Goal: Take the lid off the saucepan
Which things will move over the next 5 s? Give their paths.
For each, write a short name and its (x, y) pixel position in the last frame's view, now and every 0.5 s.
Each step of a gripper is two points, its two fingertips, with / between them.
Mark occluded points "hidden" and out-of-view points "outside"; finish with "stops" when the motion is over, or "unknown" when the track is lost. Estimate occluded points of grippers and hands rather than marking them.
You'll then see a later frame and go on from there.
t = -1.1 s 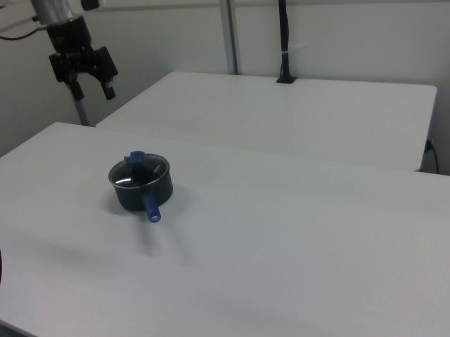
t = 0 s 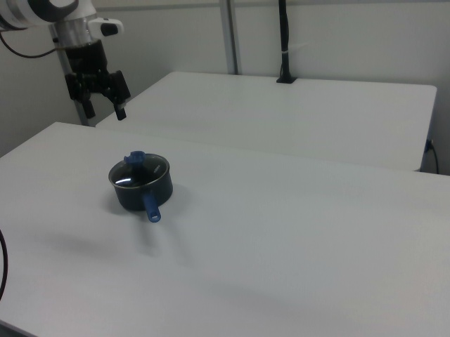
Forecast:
glass lid with blue knob: (139, 170) (139, 170) (139, 170) (139, 170) (139, 170) (139, 170) (139, 170) (145, 167) (166, 158) (189, 183) (212, 213)
gripper: (121, 118)/(93, 117) (124, 124)/(96, 122) (124, 123)/(96, 121) (139, 130)/(113, 127) (145, 145)/(119, 141) (142, 156)/(119, 153) (144, 162)/(127, 160) (145, 161)/(129, 159) (162, 148)/(146, 145) (230, 176)/(214, 171) (233, 212)/(216, 207)

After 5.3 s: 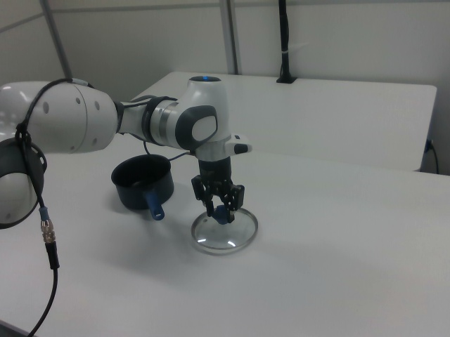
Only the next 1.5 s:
gripper: (231, 220)/(213, 215) (231, 222)/(211, 217) (236, 200)/(209, 192) (195, 149)/(168, 144)

